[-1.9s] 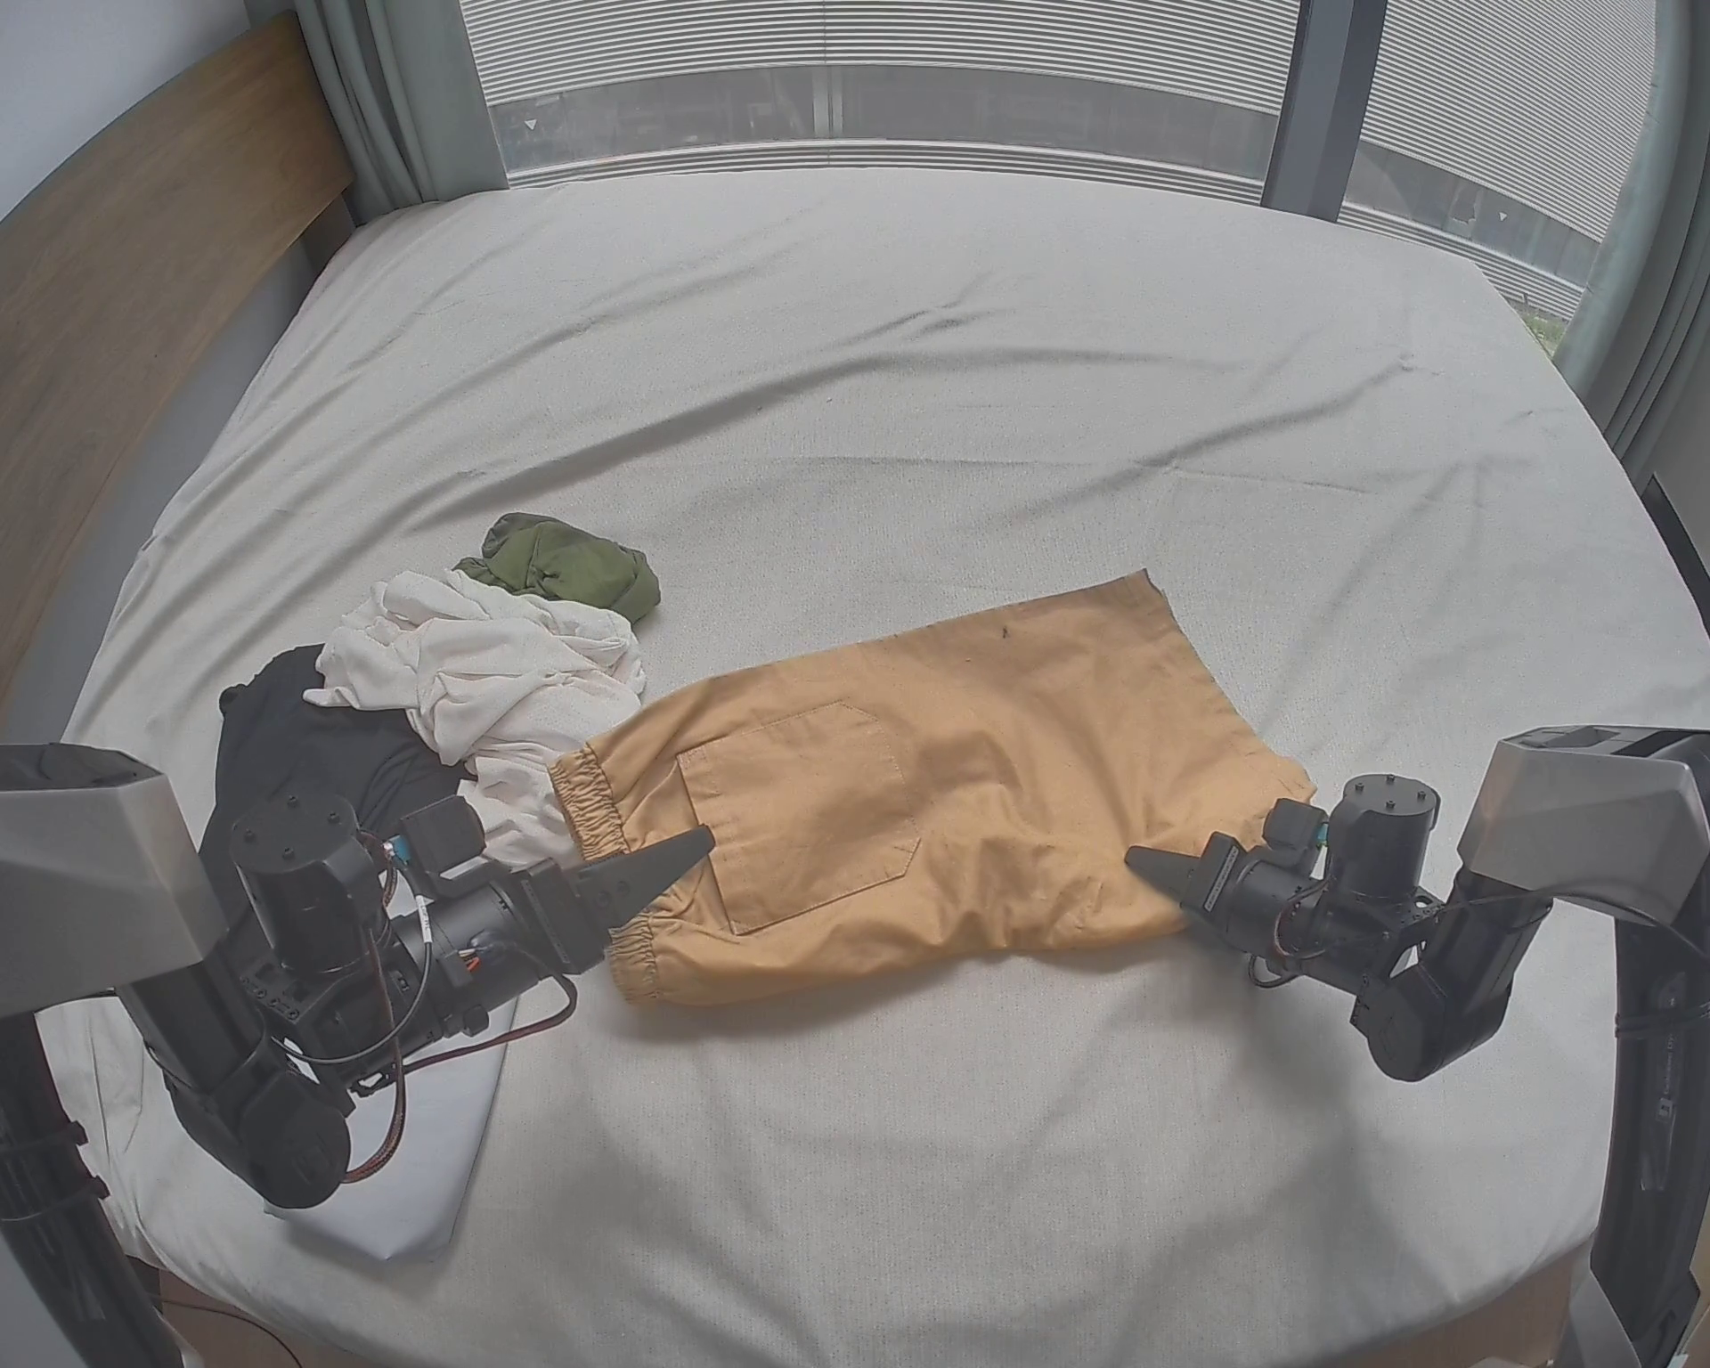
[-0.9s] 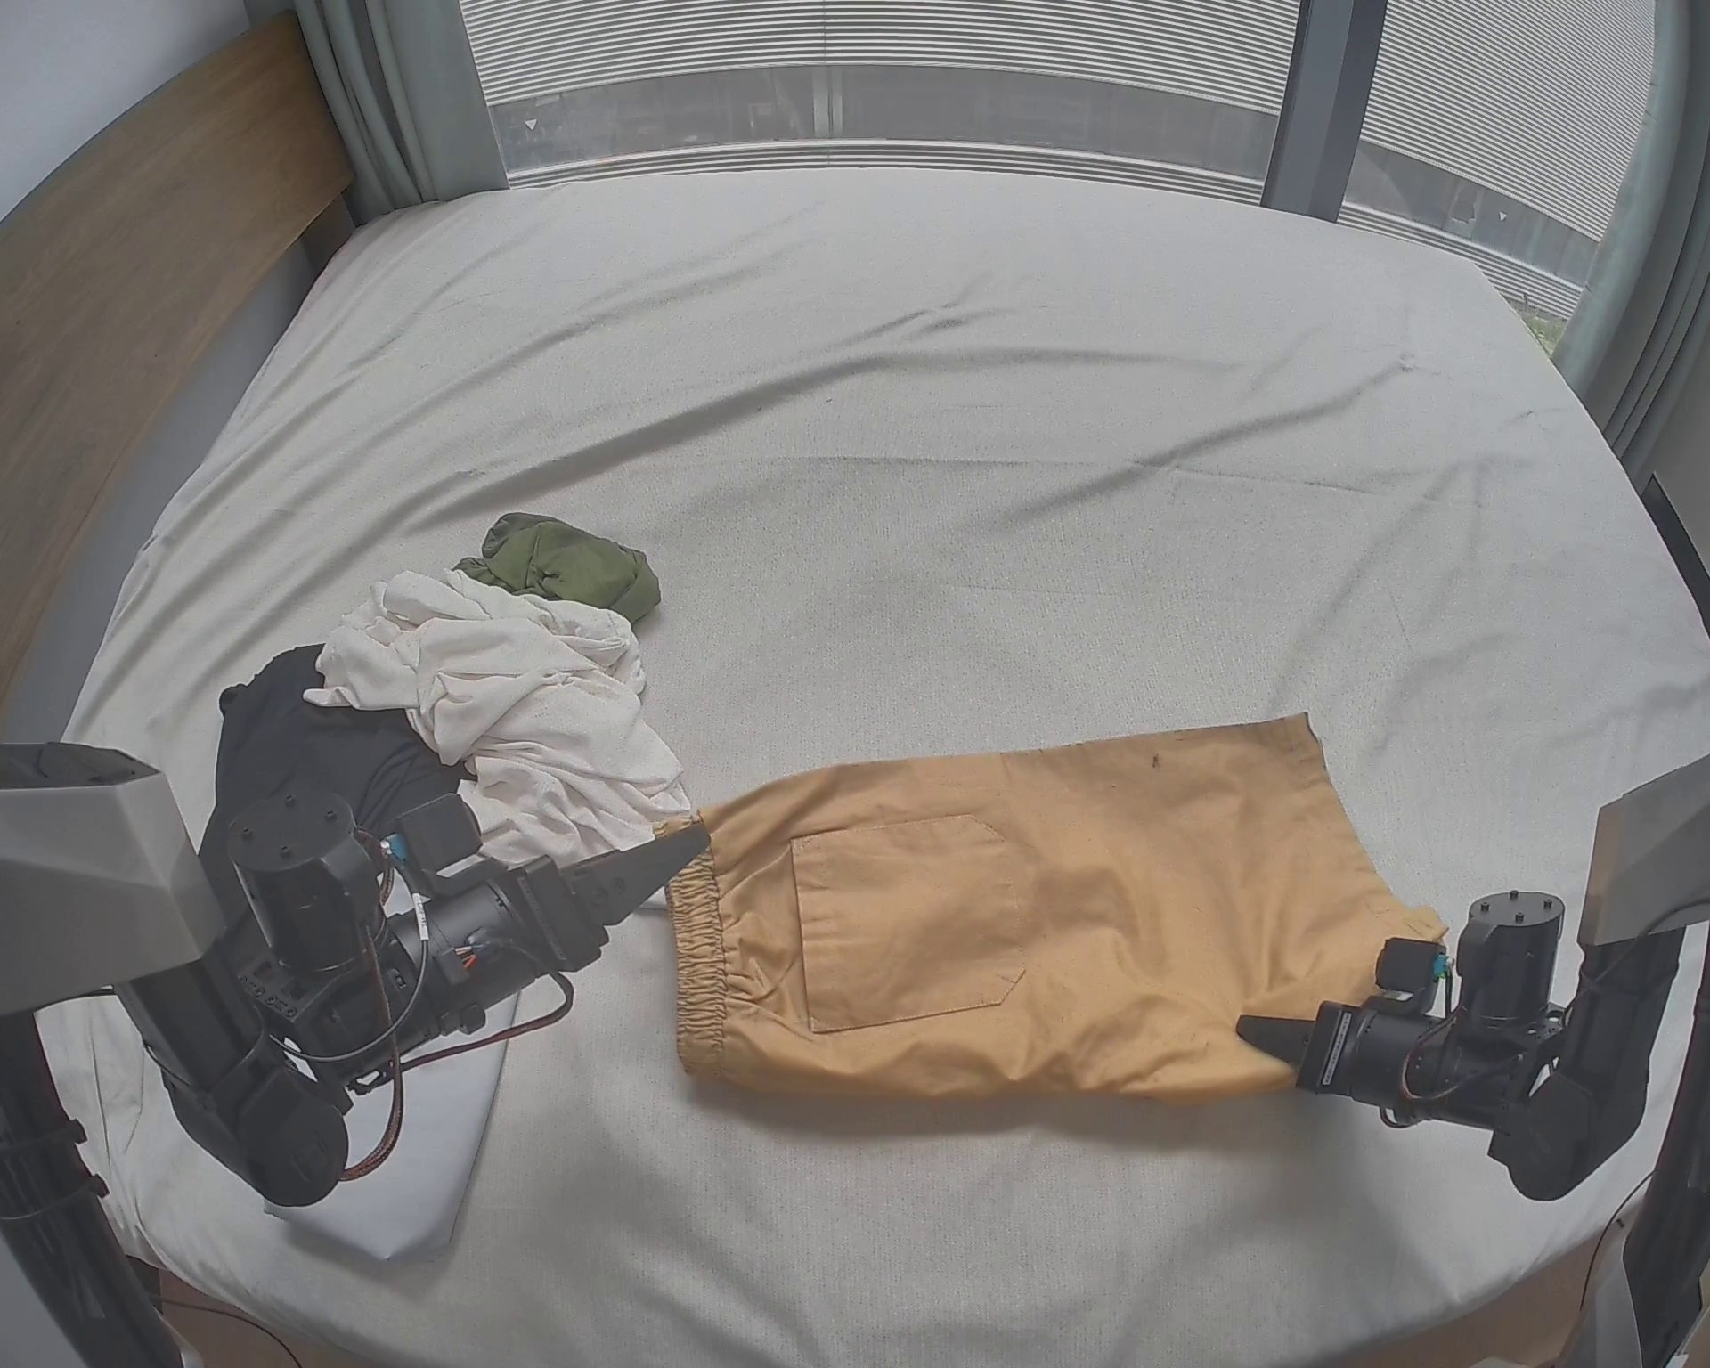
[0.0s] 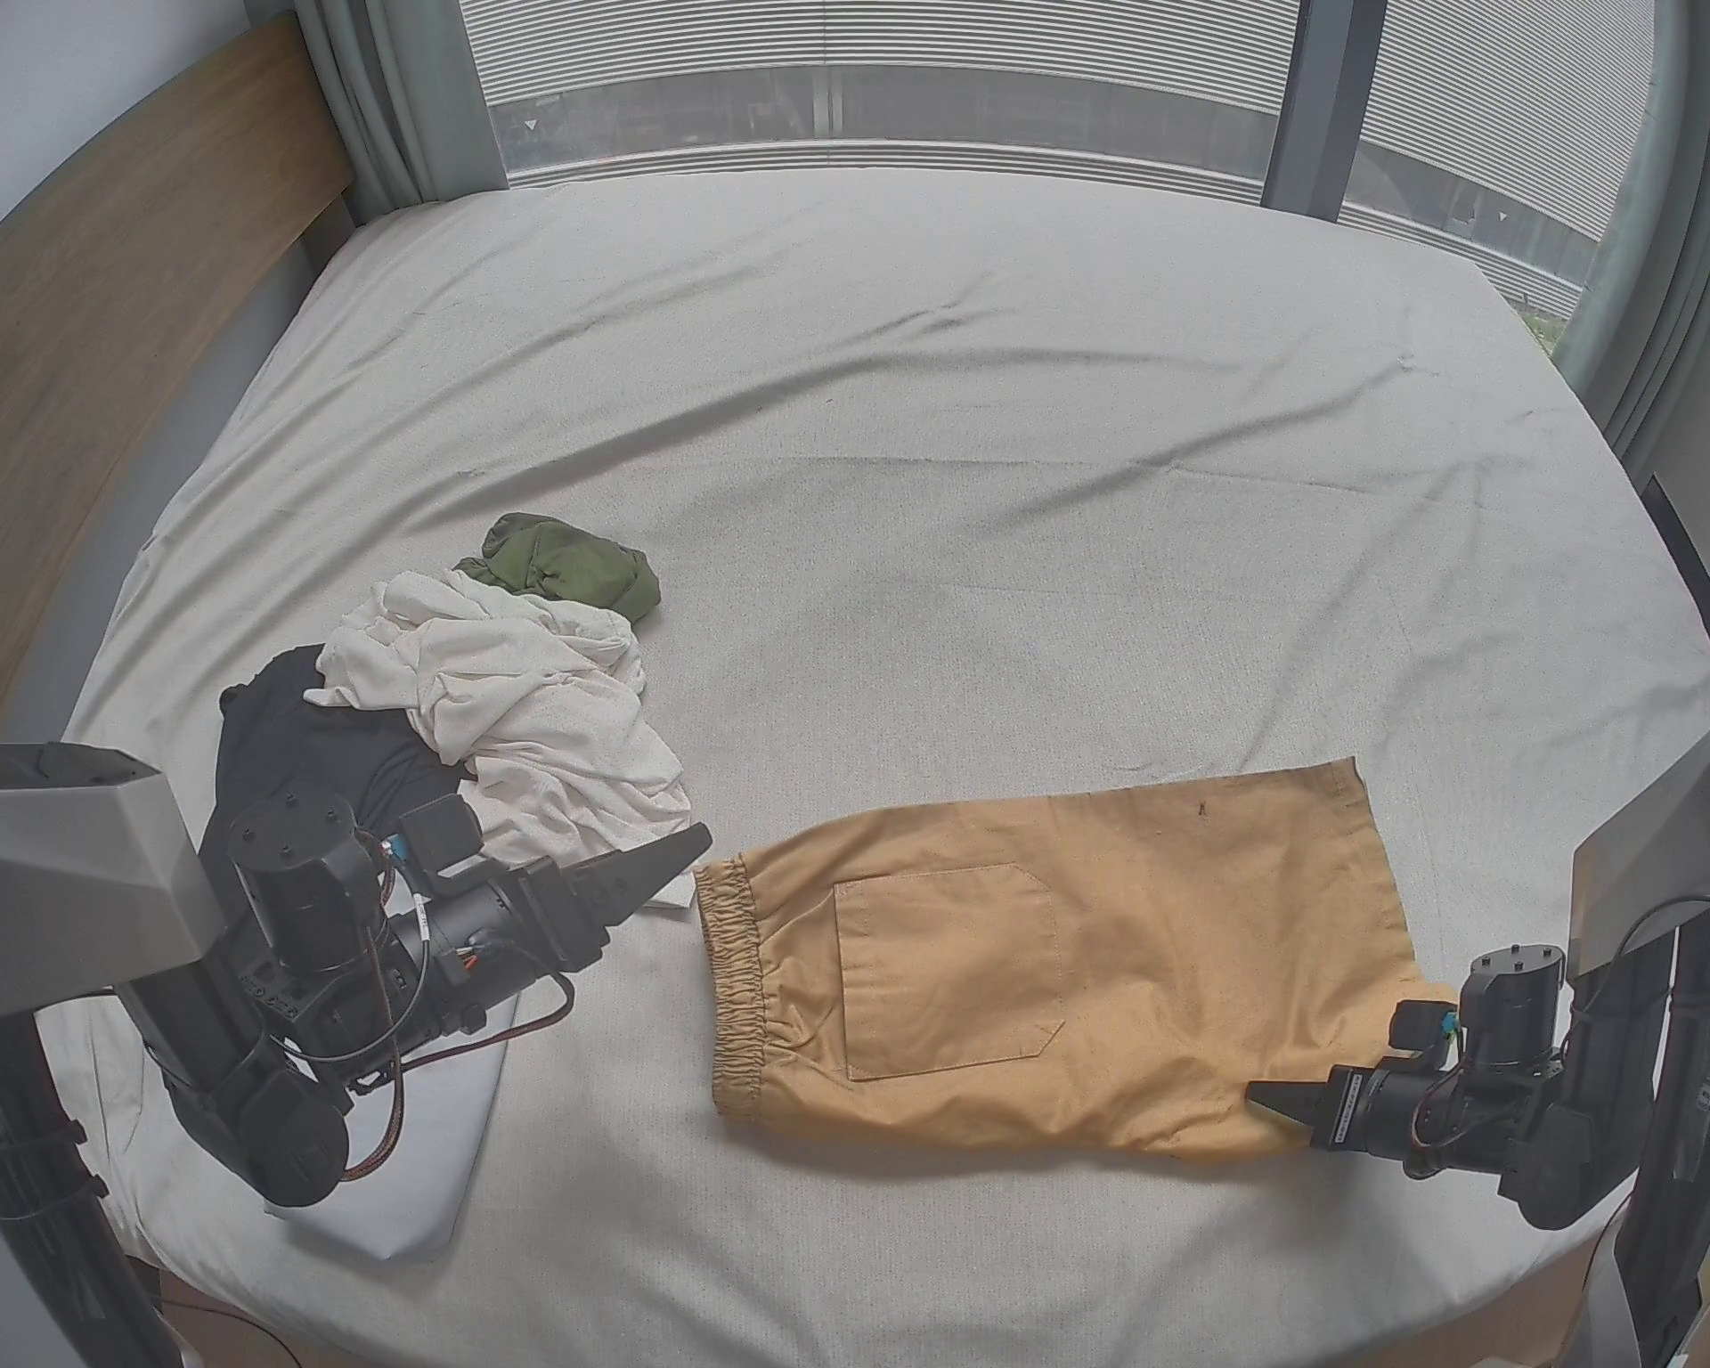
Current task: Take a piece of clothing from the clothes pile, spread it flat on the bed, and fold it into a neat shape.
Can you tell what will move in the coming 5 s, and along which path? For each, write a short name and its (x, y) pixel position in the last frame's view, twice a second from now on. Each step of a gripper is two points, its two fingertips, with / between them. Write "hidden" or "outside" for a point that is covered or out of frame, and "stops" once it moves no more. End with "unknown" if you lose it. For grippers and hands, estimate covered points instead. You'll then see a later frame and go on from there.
tan shorts: (1085, 967) (1083, 967) (1082, 967) (1082, 967) (1082, 967) (1082, 967) (1082, 967) (1082, 967) (1082, 967) (1077, 965) (1045, 965)
robot's left gripper: (619, 854)/(700, 835) (621, 855)/(702, 836) (622, 871)/(704, 853) (624, 917)/(706, 901) (644, 973)/(734, 974) (661, 1006)/(753, 1008) (693, 1014)/(787, 1016) (746, 1011)/(837, 1004) (774, 1003)/(862, 988) (805, 986)/(816, 984) (769, 985)/(780, 983)
robot's right gripper: (1252, 1080)/(1304, 1085) (1354, 1008)/(1425, 1035) (1448, 898)/(1505, 930) (1312, 799)/(1368, 798) (1247, 807)/(1303, 791) (1227, 833)/(1285, 814) (1226, 833)/(1284, 815) (1222, 836)/(1280, 816) (1219, 838)/(1277, 818) (1215, 845)/(1274, 825) (1212, 860)/(1271, 839)

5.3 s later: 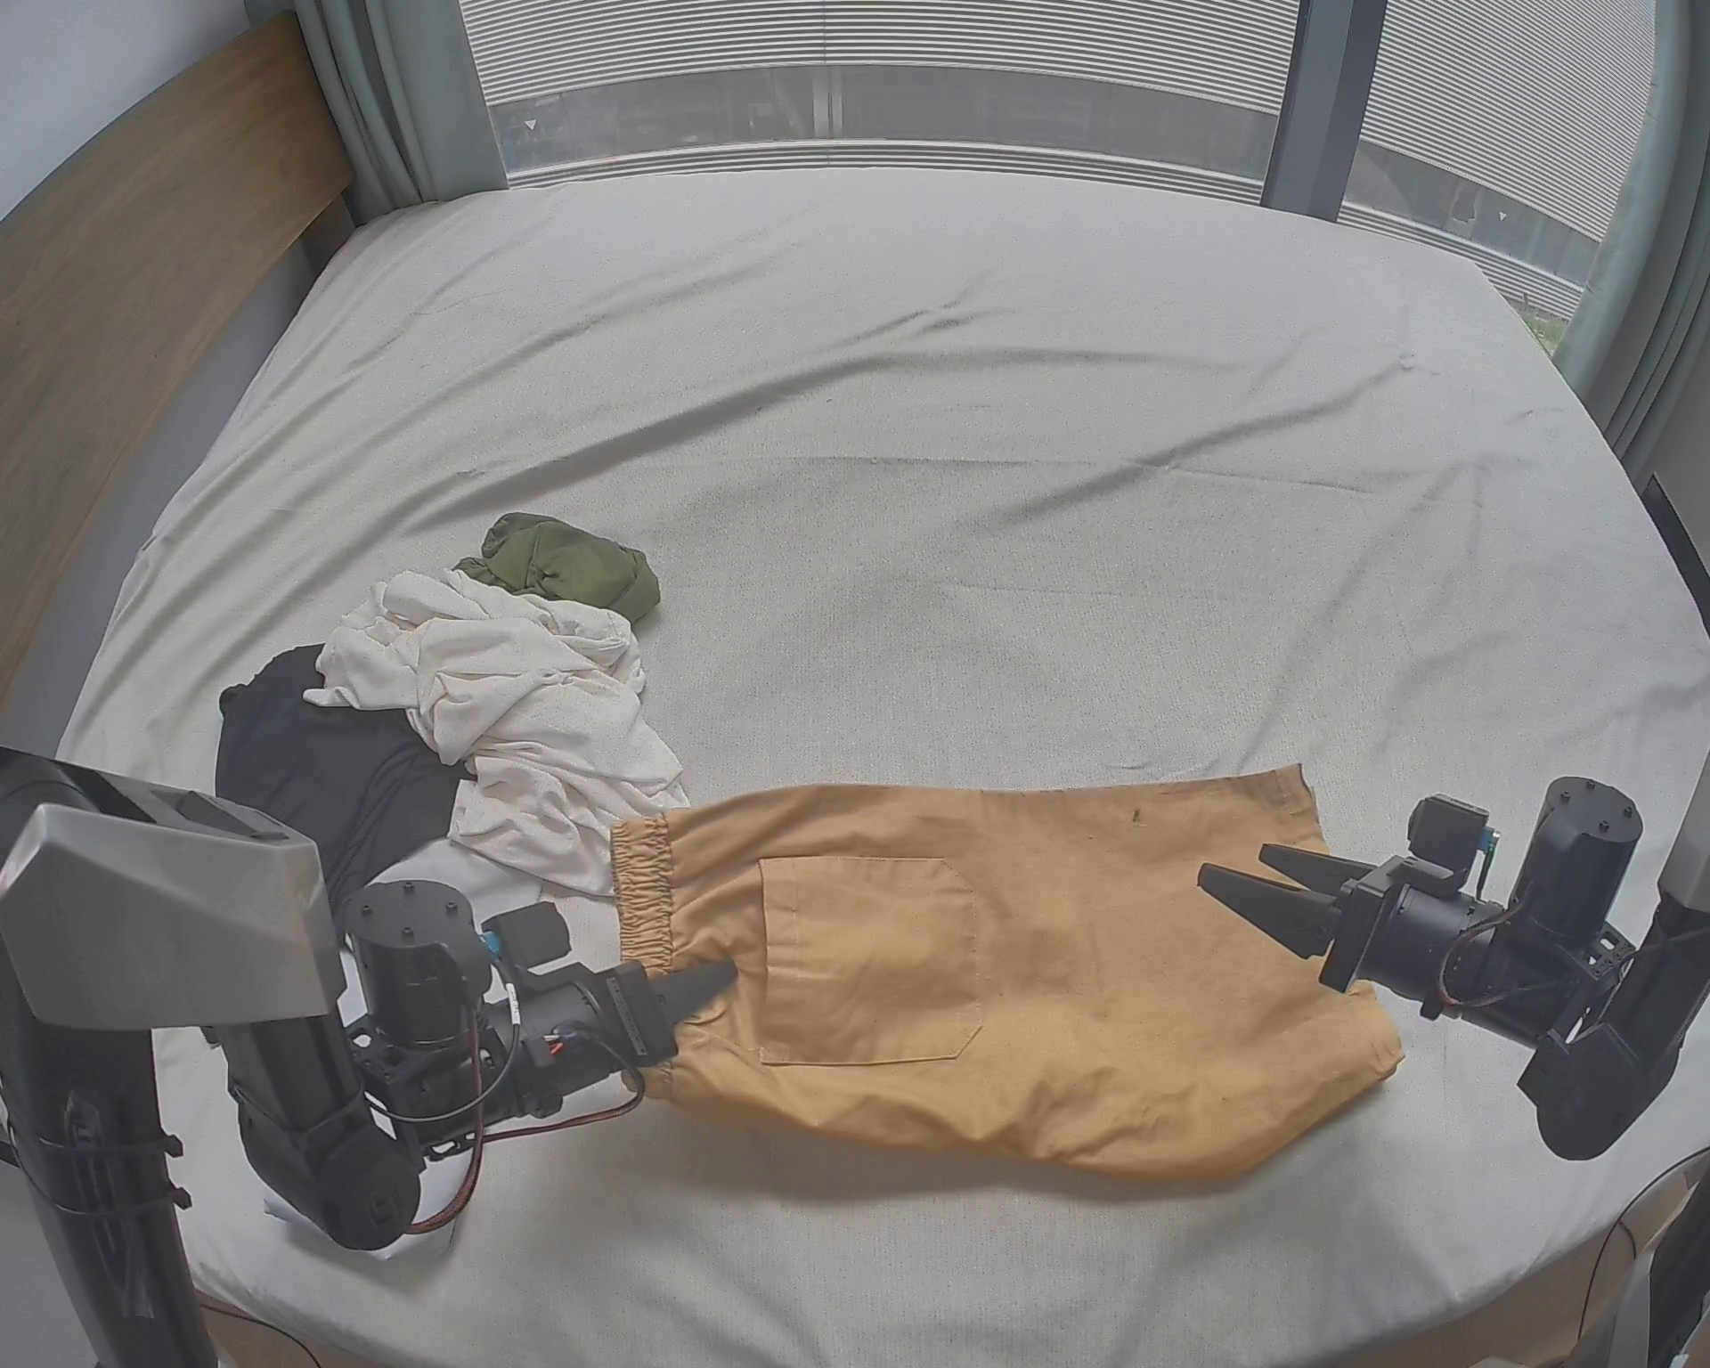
tan shorts: (1010, 970) (959, 981) (891, 1000) (845, 1005) (858, 1004) (913, 999) (967, 994) (985, 998) (1010, 993) (1026, 999) (1035, 1007)
robot's left gripper: (711, 966)/(722, 963) (660, 985)/(670, 982) (574, 1012)/(584, 1008) (518, 1010)/(527, 1006) (570, 966)/(579, 963) (708, 931)/(718, 930) (848, 946)/(859, 945) (930, 960)/(941, 960) (1011, 940)/(1022, 939) (1090, 949)/(1102, 947) (1115, 972)/(1127, 970)
robot's right gripper: (1205, 868)/(1266, 847) (1204, 874)/(1264, 854) (1202, 876)/(1262, 854) (1203, 870)/(1264, 849) (1203, 870)/(1264, 848) (1208, 861)/(1269, 841) (1212, 858)/(1272, 839) (1214, 856)/(1274, 837) (1223, 842)/(1282, 825) (1233, 829)/(1291, 812) (1236, 825)/(1294, 808)

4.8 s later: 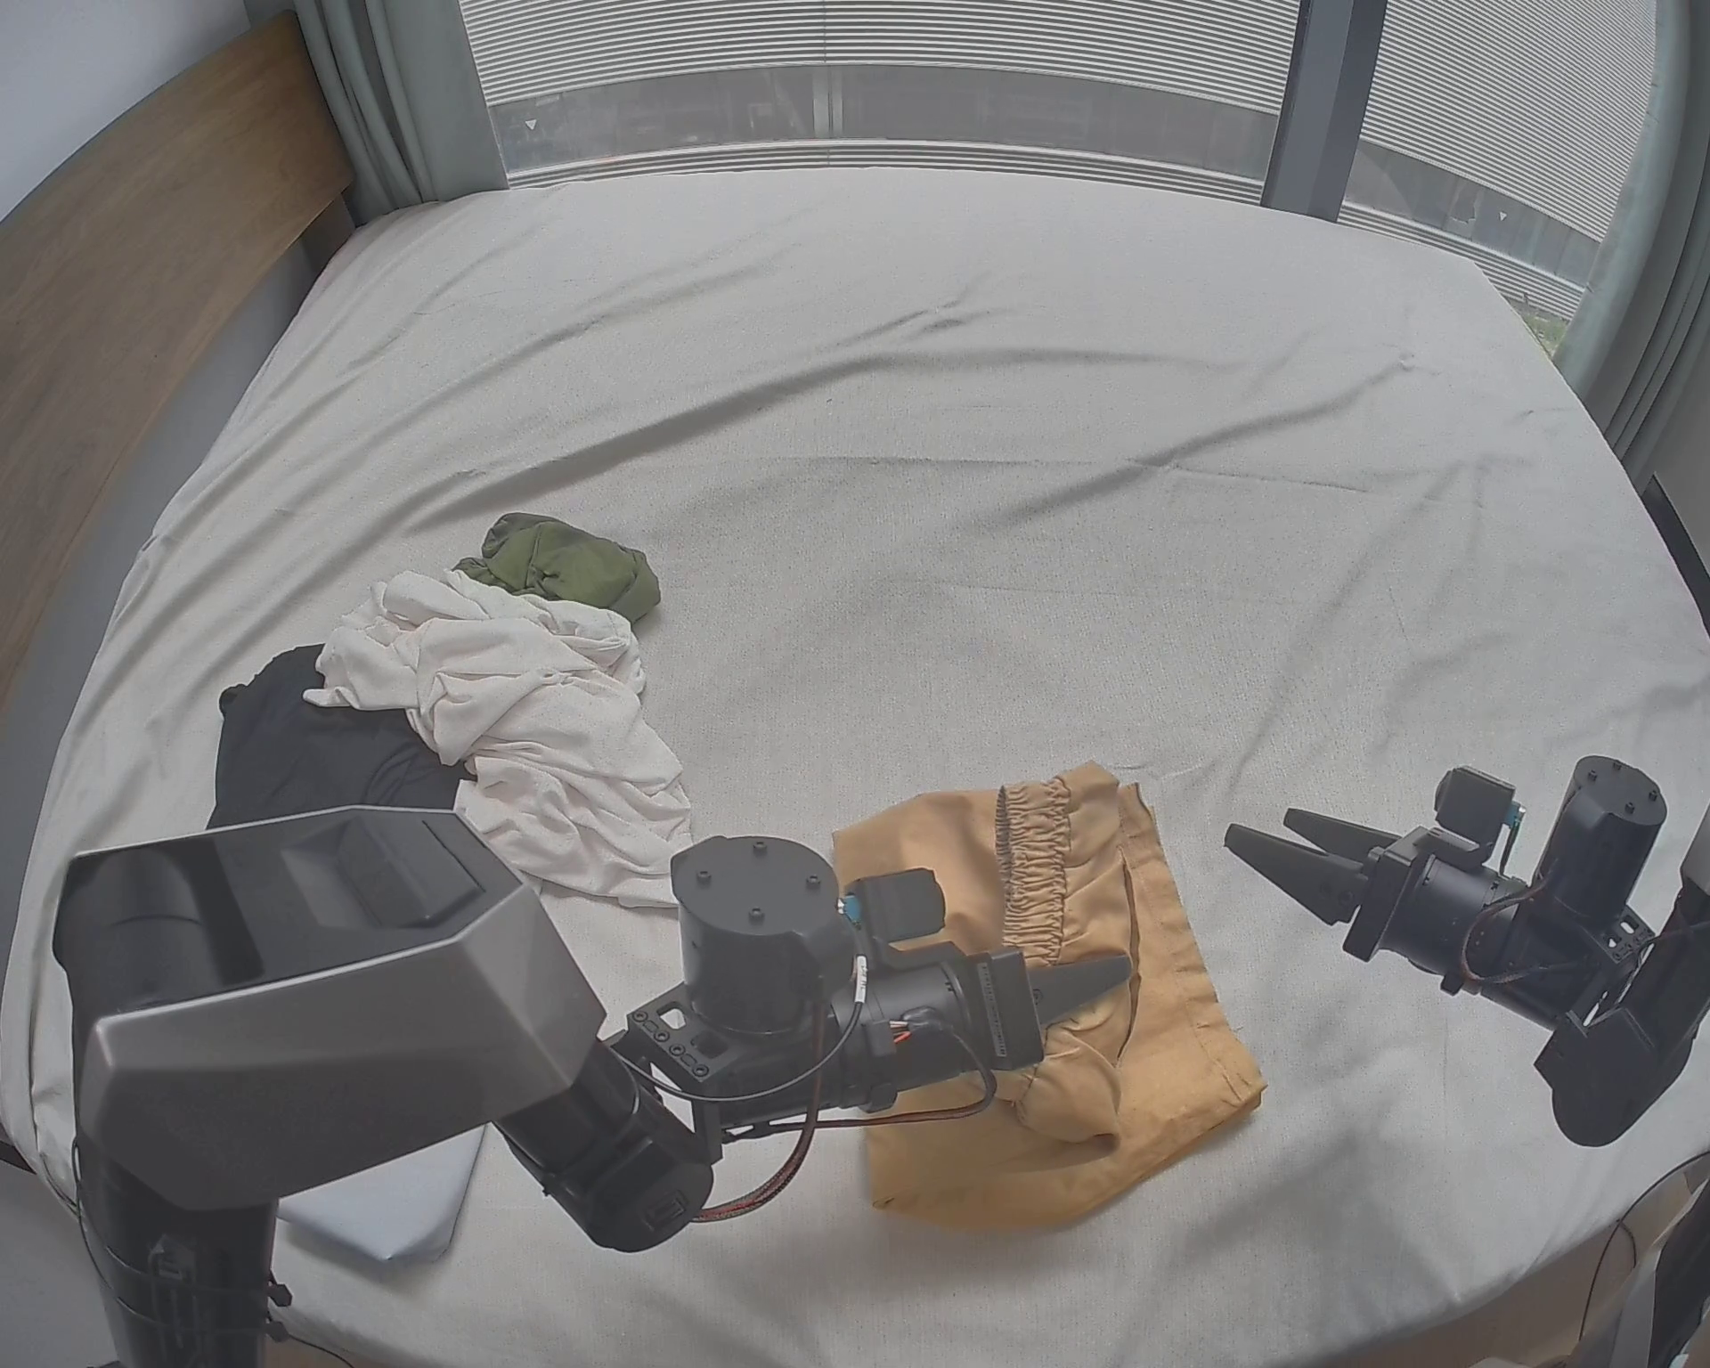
robot's left gripper: (1111, 966)/(1124, 964) (1103, 975)/(1138, 970) (1059, 970)/(1161, 955) (932, 927)/(1037, 915) (744, 788)/(826, 770) (654, 778)/(741, 781) (625, 805)/(726, 840) (627, 816)/(728, 853) (630, 825)/(731, 862) (633, 826)/(733, 864) (643, 827)/(745, 867)
robot's right gripper: (1235, 827)/(1293, 810) (1235, 826)/(1293, 808) (1236, 825)/(1294, 808) (1237, 829)/(1295, 811) (1240, 826)/(1297, 809) (1249, 820)/(1307, 805) (1258, 838)/(1318, 828) (1249, 891)/(1312, 883) (1229, 989)/(1298, 967) (1193, 1087)/(1264, 1058) (1158, 1111)/(1230, 1082)

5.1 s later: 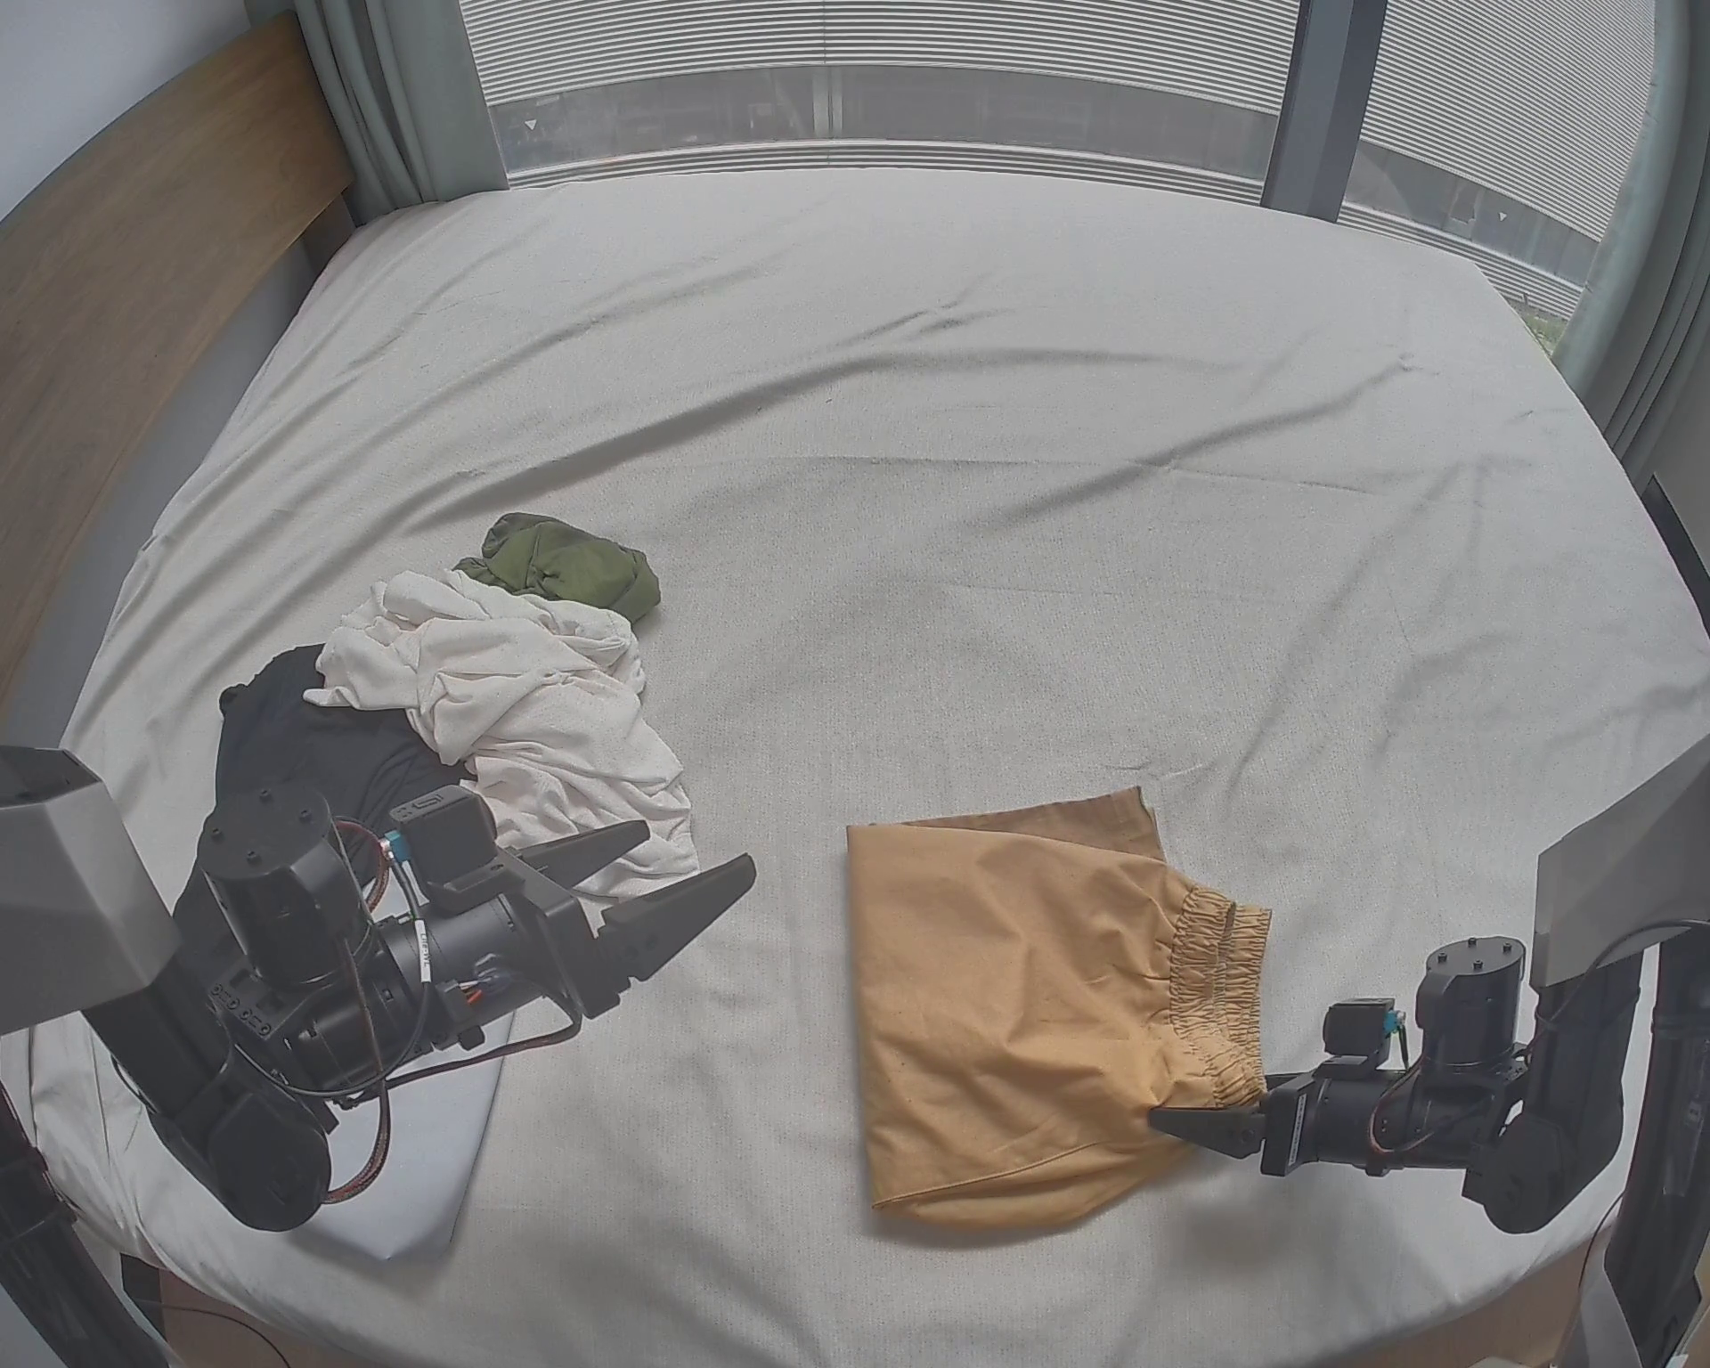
tan shorts: (1039, 1013) (1039, 1013) (1039, 1013) (1039, 1013) (1037, 1020) (1037, 1000) (1040, 967) (1028, 929) (1021, 837) (1033, 718) (1047, 616)
robot's right gripper: (1153, 1109)/(1224, 1083) (1125, 1090)/(1193, 1080) (1123, 1087)/(1184, 1078) (1140, 1090)/(1153, 1088) (1128, 1099)/(1140, 1091) (1121, 1041)/(1131, 1032) (1139, 945)/(1147, 935) (1112, 900)/(1119, 889) (1109, 766)/(1116, 760) (1149, 641)/(1156, 640) (1144, 509)/(1152, 513)

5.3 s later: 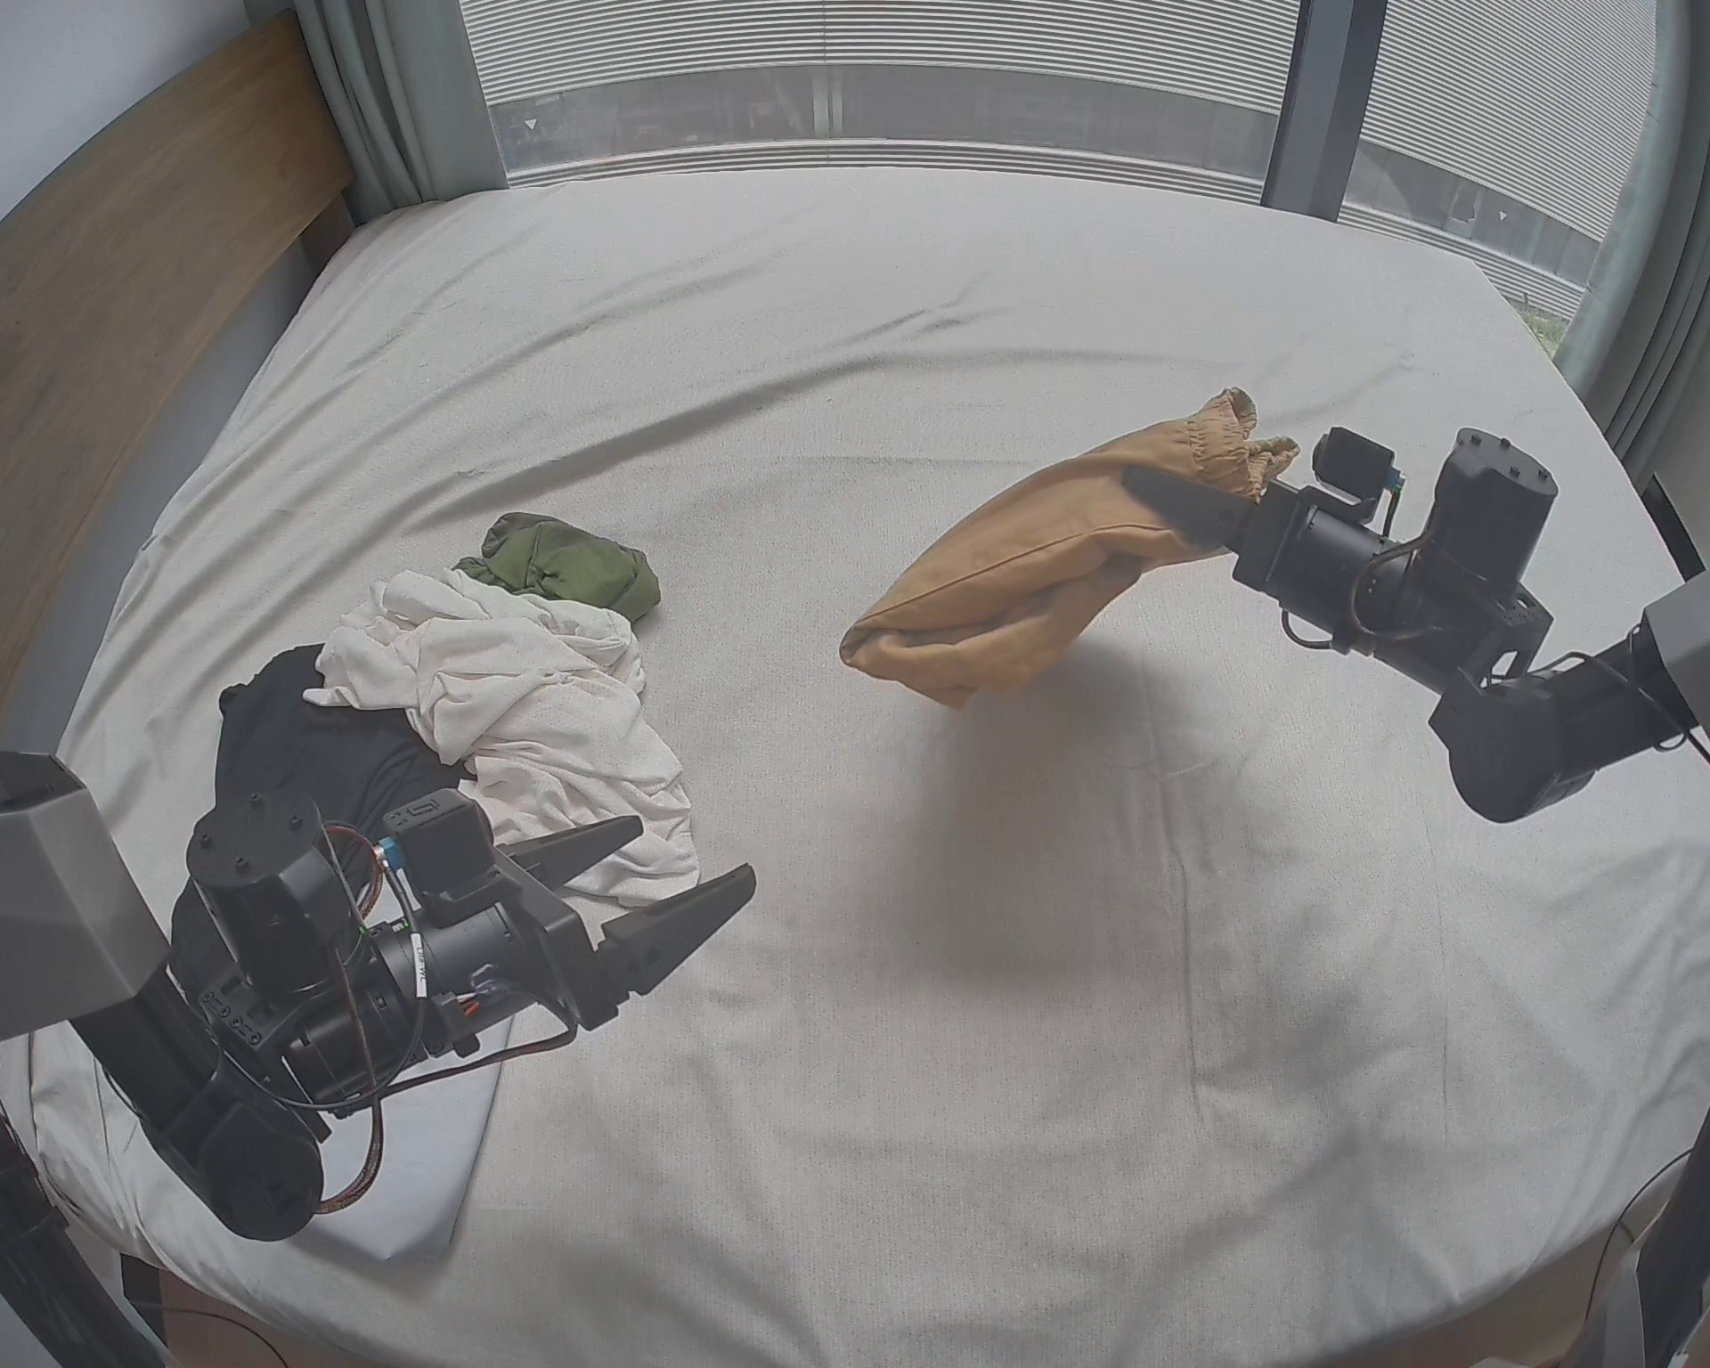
tan shorts: (1055, 548) (1031, 500) (1008, 558) (1012, 630) (1023, 650) stops
robot's left gripper: (637, 823)/(745, 877) (637, 824)/(745, 878) (637, 828)/(744, 881) (637, 829)/(744, 882) (637, 827)/(744, 880) (627, 822)/(732, 872) (564, 821)/(658, 882) (417, 969)/(464, 1103) (281, 1131)/(314, 1279) (206, 1153)/(259, 1278) (183, 1185)/(260, 1320)
robot's right gripper: (1129, 461)/(1137, 466) (1093, 405)/(1102, 411) (1069, 517)/(1079, 522) (1095, 686)/(1106, 689) (1083, 714)/(1129, 726) (1160, 791)/(1223, 800) (1284, 782)/(1337, 775) (1388, 903)/(1412, 839) (1501, 1086)/(1509, 978) (1620, 1179)/(1631, 1046) (1567, 1245)/(1629, 1119)

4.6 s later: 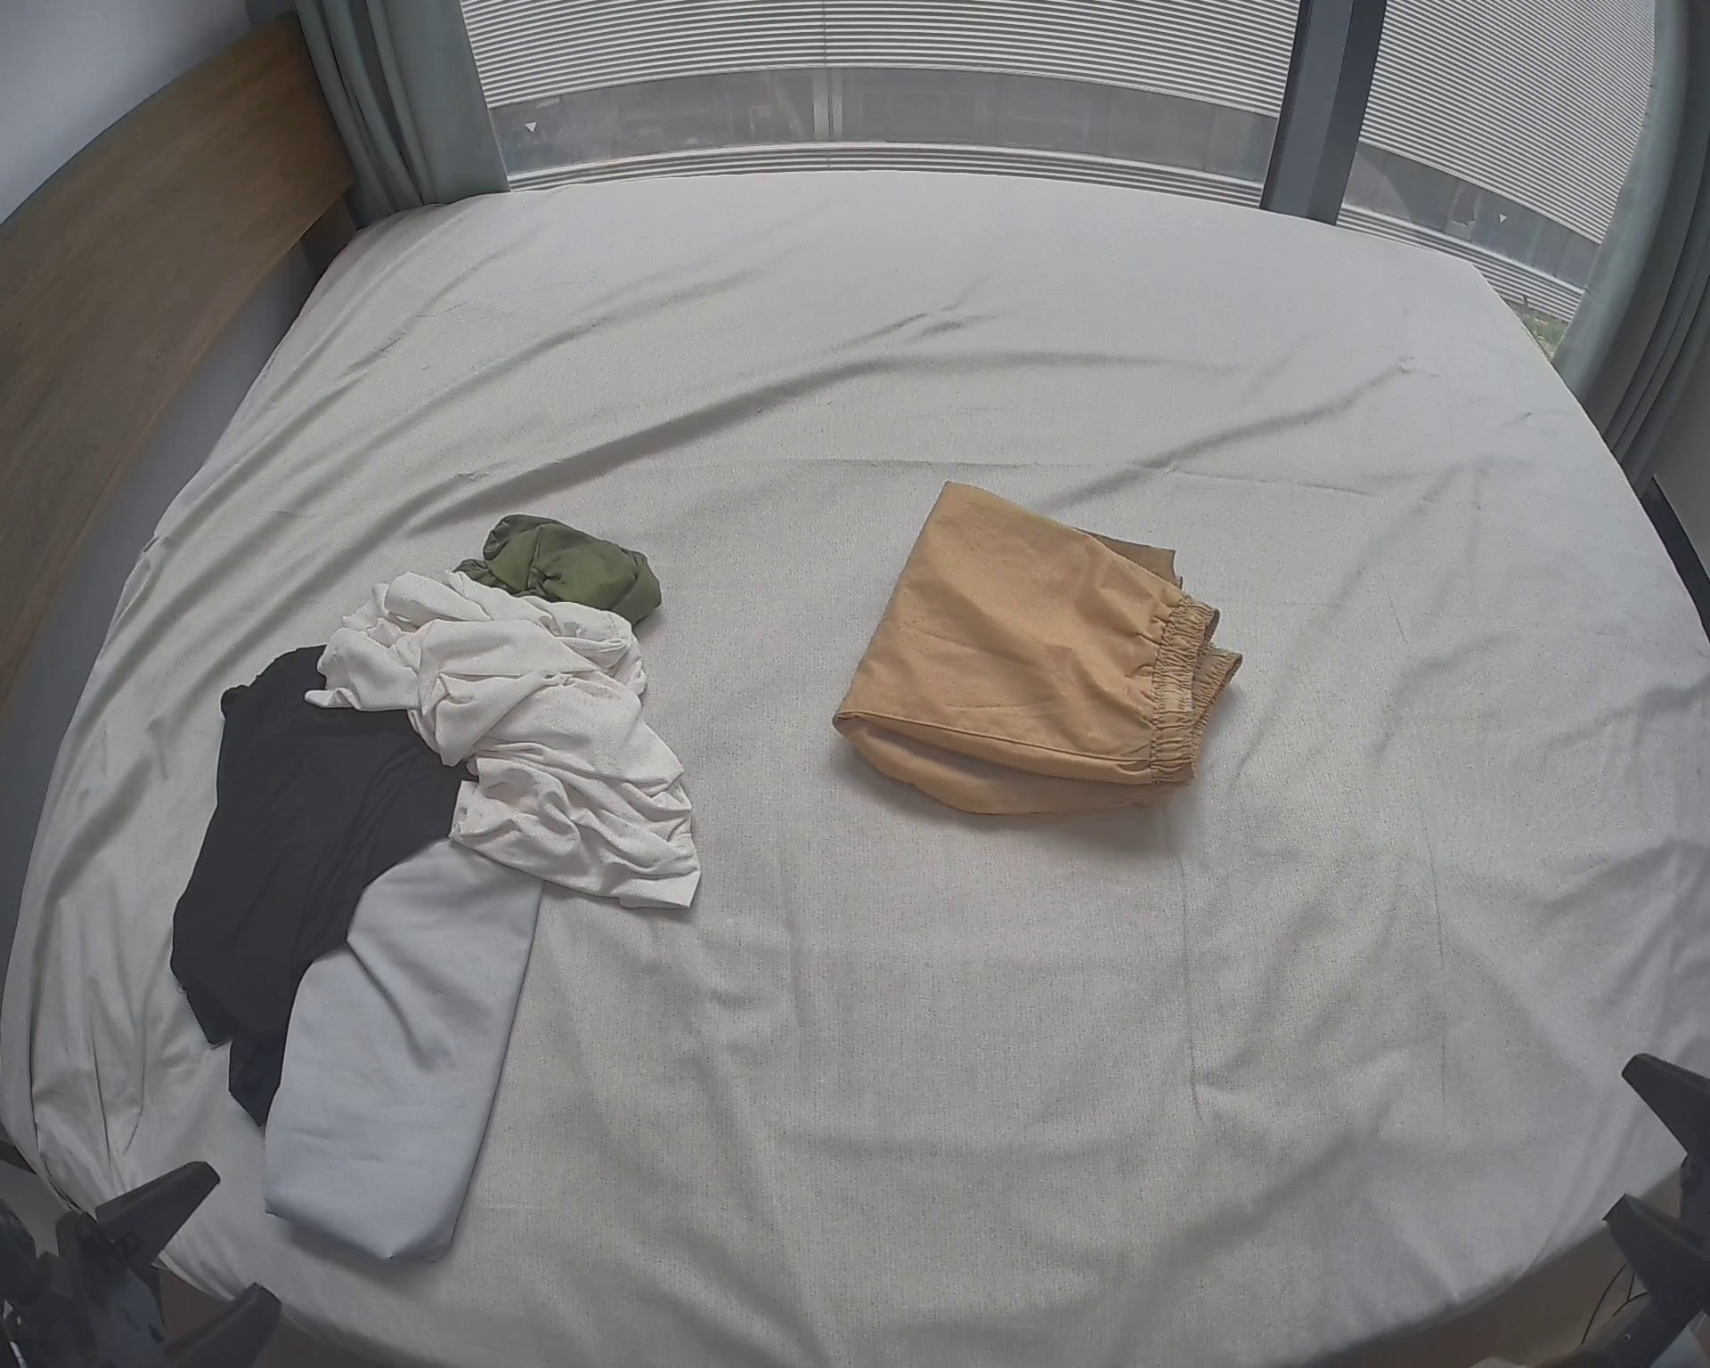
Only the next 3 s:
robot's left gripper: (206, 1173)/(263, 1298) (178, 1182)/(258, 1313) (134, 1162)/(247, 1273) (78, 1135)/(198, 1217) (58, 1131)/(179, 1197) (77, 1144)/(198, 1214) (77, 1144)/(198, 1214)
robot's right gripper: (1621, 1198)/(1637, 1063) (1583, 1206)/(1650, 1101) (1622, 1131)/(1707, 1077) (1621, 1132)/(1706, 1079) (1621, 1132)/(1706, 1079) (1611, 1143)/(1700, 1079) (1611, 1143)/(1700, 1079)

